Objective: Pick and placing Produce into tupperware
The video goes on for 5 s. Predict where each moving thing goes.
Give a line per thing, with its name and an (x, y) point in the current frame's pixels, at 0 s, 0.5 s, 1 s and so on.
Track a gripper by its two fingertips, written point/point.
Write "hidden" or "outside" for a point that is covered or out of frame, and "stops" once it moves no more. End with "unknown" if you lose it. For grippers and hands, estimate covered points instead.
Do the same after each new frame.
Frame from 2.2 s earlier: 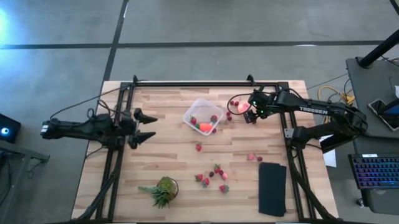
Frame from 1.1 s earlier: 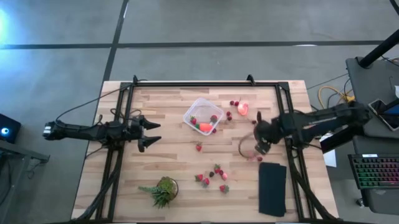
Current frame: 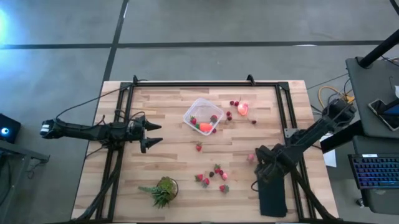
pink strawberry: (251, 157) (251, 157) (251, 157) (251, 157) hidden hidden hidden (251, 157) hidden (241, 149) (241, 150)
robot's right gripper: (260, 165)/(266, 158) (263, 166)/(272, 163) (258, 161)/(266, 158) (256, 158)/(262, 155) (258, 159)/(262, 156) (258, 160)/(261, 158) (258, 160)/(262, 157) (257, 160)/(260, 158) (235, 137)/(238, 135) (211, 120)/(214, 117) (208, 120)/(212, 115)

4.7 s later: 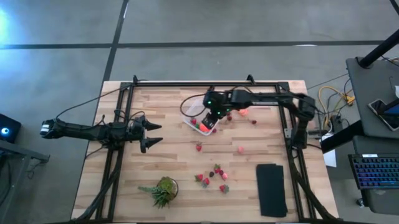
robot's right gripper: (208, 119)/(211, 117) (208, 118)/(213, 111) (218, 129)/(222, 121) (219, 133)/(224, 126) (216, 135)/(221, 128) (212, 136)/(217, 129) (212, 135)/(216, 129) (213, 131)/(216, 127) (214, 130)/(216, 127) (220, 128)/(222, 125) (209, 115)/(212, 111)

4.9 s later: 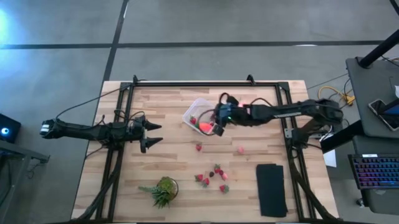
robot's right gripper: (212, 115)/(214, 111) (208, 119)/(212, 111) (237, 128)/(242, 121) (250, 125)/(257, 122) (254, 124)/(260, 119) (251, 122)/(257, 117) (250, 126)/(257, 122) (250, 124)/(256, 120) (251, 124)/(254, 122) (251, 124)/(253, 122) (227, 117)/(228, 116)

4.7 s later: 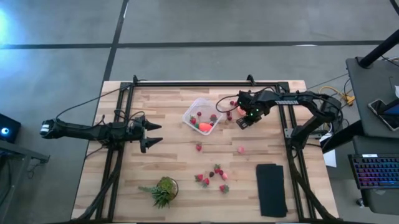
robot's right gripper: (247, 125)/(249, 123) (214, 111)/(216, 110) (201, 119)/(204, 115) (223, 101)/(228, 96) (229, 100)/(234, 96) (229, 104)/(234, 100) (230, 103)/(234, 100) (232, 107)/(236, 103) (230, 104)/(233, 102) (229, 105)/(231, 104) (217, 97)/(219, 95)

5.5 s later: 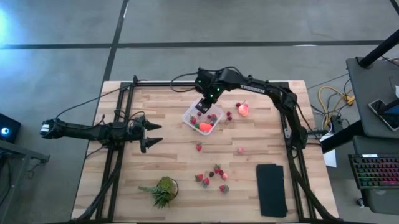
robot's right gripper: (204, 107)/(206, 105) (209, 108)/(213, 102) (234, 102)/(238, 97) (237, 105)/(240, 99) (237, 106)/(241, 101) (236, 107)/(240, 101) (236, 107)/(240, 103) (239, 108)/(242, 105) (238, 106)/(240, 104) (222, 103)/(224, 101) (201, 114)/(204, 111)

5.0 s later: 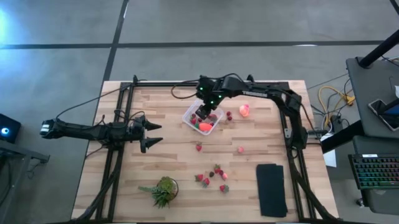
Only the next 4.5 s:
robot's right gripper: (201, 114)/(204, 111) (219, 103)/(224, 96) (240, 103)/(248, 99) (243, 113)/(253, 110) (240, 114)/(252, 111) (240, 112)/(251, 111) stops

